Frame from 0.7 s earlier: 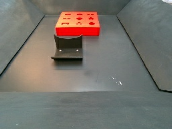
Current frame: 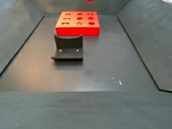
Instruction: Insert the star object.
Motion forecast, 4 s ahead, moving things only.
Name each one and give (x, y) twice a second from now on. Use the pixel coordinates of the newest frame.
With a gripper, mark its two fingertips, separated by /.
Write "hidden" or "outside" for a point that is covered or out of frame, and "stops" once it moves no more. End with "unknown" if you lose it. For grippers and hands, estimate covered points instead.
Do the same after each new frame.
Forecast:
red star peg: (89, 1) (89, 3) (89, 5) (90, 6) (90, 8) (91, 10) (92, 11) (91, 13) (91, 16)
robot gripper: outside outside outside outside outside (89, 5)/(95, 6) (90, 7)/(96, 8) (89, 10)/(95, 11) (89, 14)/(95, 15)

